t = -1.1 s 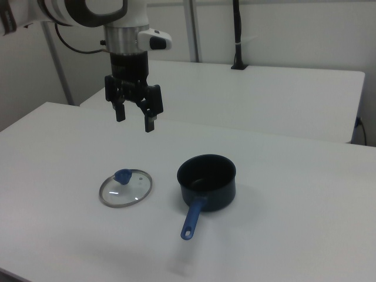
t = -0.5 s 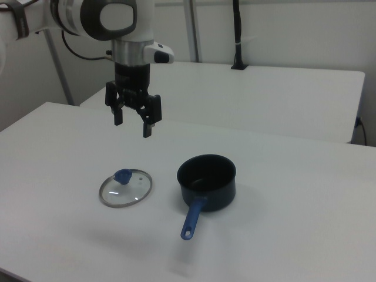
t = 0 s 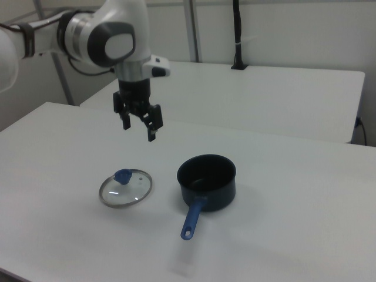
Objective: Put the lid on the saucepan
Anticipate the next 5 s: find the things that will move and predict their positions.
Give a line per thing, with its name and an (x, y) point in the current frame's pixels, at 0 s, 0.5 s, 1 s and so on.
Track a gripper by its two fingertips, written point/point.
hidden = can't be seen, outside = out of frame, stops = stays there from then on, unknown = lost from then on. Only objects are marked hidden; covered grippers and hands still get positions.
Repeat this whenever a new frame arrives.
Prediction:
glass lid with blue knob: (125, 187) (125, 187) (125, 187) (125, 187) (126, 187) (132, 181) (146, 167) (161, 156) (190, 172) (200, 171) (209, 168)
gripper: (152, 140)/(129, 129) (133, 170)/(111, 162) (134, 182)/(112, 176) (134, 180)/(114, 174) (131, 181)/(116, 177) (132, 178)/(117, 174) (137, 151)/(121, 148) (167, 148)/(151, 144) (196, 166)/(180, 160) (208, 167)/(192, 161) (216, 163)/(202, 154)

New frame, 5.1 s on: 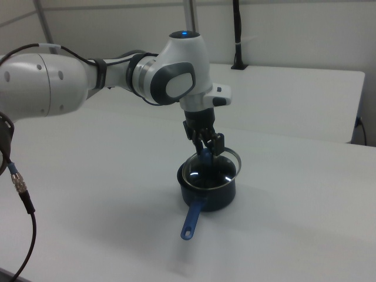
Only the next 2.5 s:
glass lid with blue knob: (211, 167) (209, 169) (206, 172) stops
gripper: (216, 163)/(202, 155) (211, 166)/(198, 157) (209, 169)/(196, 159) (210, 167)/(191, 154) (165, 139)/(144, 130) (162, 138)/(140, 128)

